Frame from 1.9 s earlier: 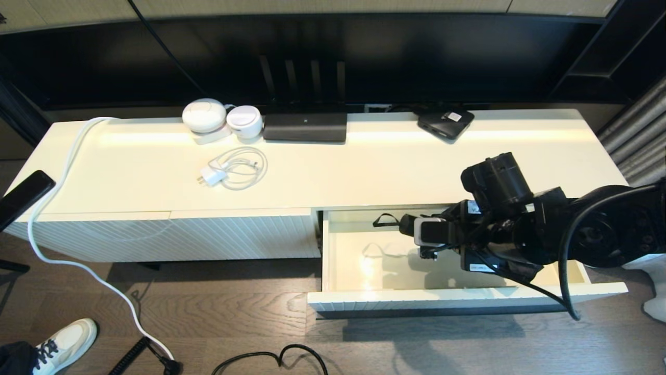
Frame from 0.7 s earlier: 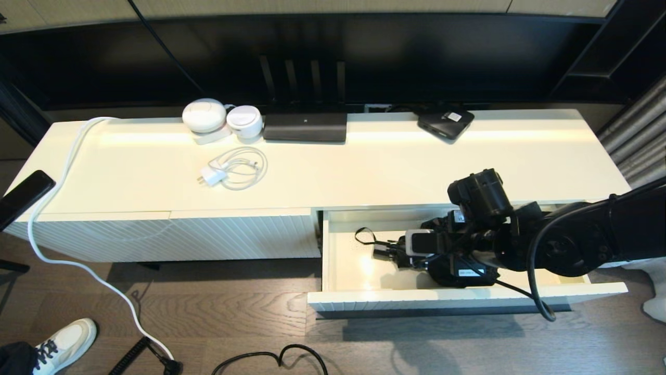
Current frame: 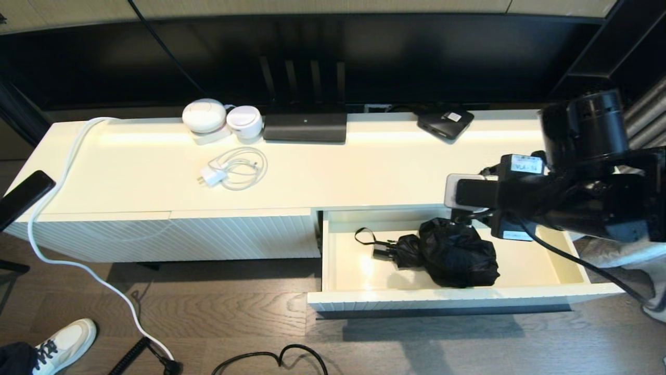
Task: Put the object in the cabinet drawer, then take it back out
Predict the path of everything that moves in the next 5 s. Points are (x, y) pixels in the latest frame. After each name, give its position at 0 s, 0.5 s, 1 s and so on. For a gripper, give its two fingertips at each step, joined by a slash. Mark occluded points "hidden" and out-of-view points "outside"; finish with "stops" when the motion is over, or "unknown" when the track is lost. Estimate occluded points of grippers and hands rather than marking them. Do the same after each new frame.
robot's right gripper: (476, 216)/(481, 178) (525, 266)/(525, 264) (515, 338)/(514, 336) (479, 358)/(479, 356) (472, 366)/(471, 365) (462, 362)/(462, 360) (463, 355)/(463, 353) (453, 346)/(453, 345) (446, 337)/(447, 335) (441, 318)/(441, 317) (439, 311)/(440, 310)

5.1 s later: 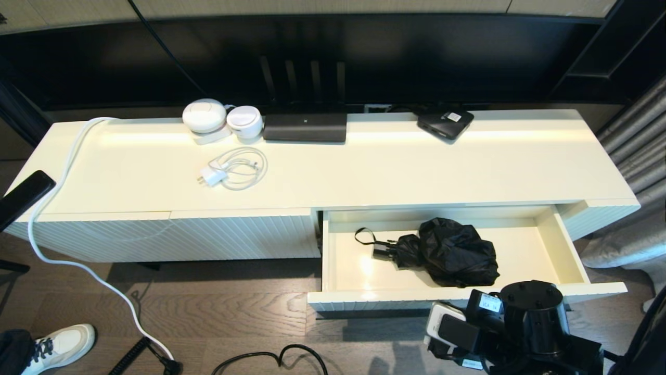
black folded umbrella: (442, 252) (440, 244) (438, 234) (436, 224) (435, 214) (433, 205) (431, 196) hidden hidden hidden hidden
cream drawer with black handle: (454, 260) (452, 253) (450, 243) (448, 234) (445, 224) (442, 216) (440, 208) (438, 202) stops
robot's right gripper: (439, 310)/(440, 309) (436, 298)/(436, 297) (432, 285)/(432, 284) (429, 270)/(430, 269) (425, 258)/(426, 257) (425, 246)/(425, 245) (424, 235)/(425, 234) (423, 226)/(423, 225) (427, 226)/(427, 226) (459, 234)/(460, 234) (543, 251)/(544, 250)

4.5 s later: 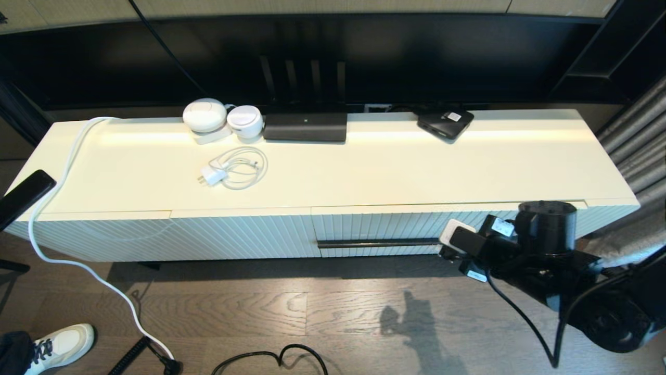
robot's right gripper: (456, 234)/(456, 233) (537, 248)/(537, 247) outside outside (616, 265)/(617, 263) (511, 242)/(511, 240) (468, 264)/(469, 263) (466, 276)/(466, 275) (462, 281)/(464, 271) (457, 299)/(464, 260) (447, 313)/(454, 265)

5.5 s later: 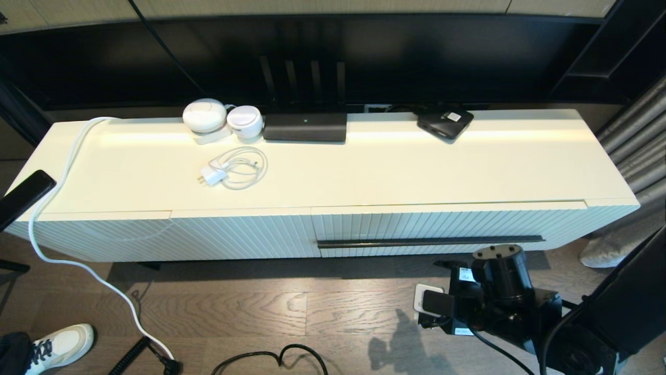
robot's right gripper: (431, 315)/(437, 266) (429, 321)/(433, 271) (428, 319)/(431, 270) (424, 312)/(427, 265) (421, 307)/(425, 262) (418, 300)/(423, 257) (417, 296)/(423, 254) (415, 288)/(421, 247) stops

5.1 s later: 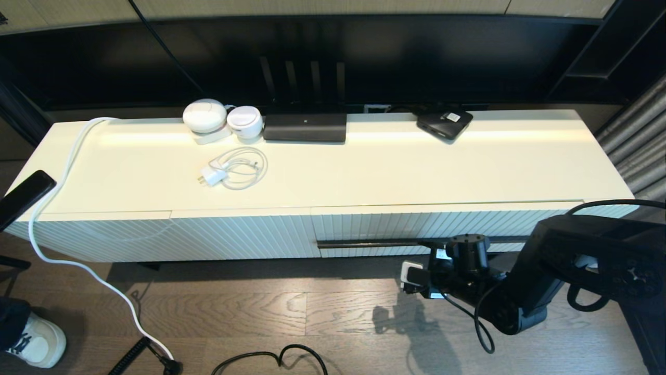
cream drawer with black handle: (438, 201) (438, 201) (438, 201) (438, 201) (438, 201) (438, 201) (439, 203) (439, 204) (440, 208) (443, 216) (445, 224)
robot's right gripper: (414, 286)/(421, 246) (415, 290)/(421, 250) (416, 291)/(422, 251) (418, 283)/(425, 243) (414, 275)/(422, 236) (413, 277)/(420, 238) (413, 281)/(420, 243) (416, 286)/(422, 247) (419, 298)/(425, 258) (423, 312)/(427, 270) (432, 315)/(434, 279)

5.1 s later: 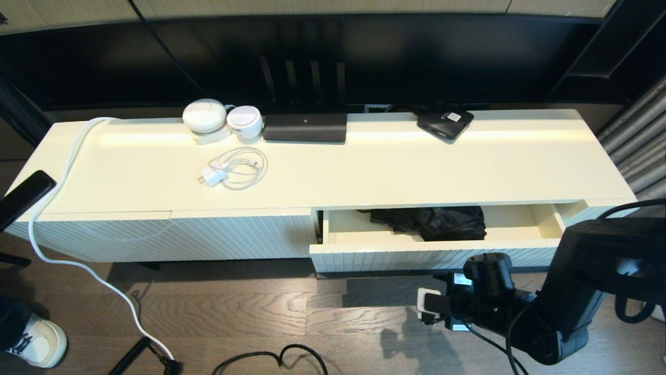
black folded umbrella: (435, 216) (435, 216) (435, 216) (435, 216) (435, 216) (435, 216) (435, 216) (435, 219) (436, 225) (438, 234) (440, 243)
cream drawer with black handle: (445, 226) (445, 226) (445, 226) (445, 226) (445, 226) (445, 226) (445, 226) (446, 229) (448, 235) (450, 243) (452, 251)
robot's right gripper: (435, 312)/(437, 283) (461, 295)/(461, 294) (493, 271)/(493, 270) (476, 247)/(476, 246) (464, 248)/(464, 247) (465, 242)/(466, 241) (461, 239)/(461, 238) (457, 240)/(457, 239) (459, 253)/(459, 252) (466, 272)/(466, 271) (469, 289)/(469, 288)

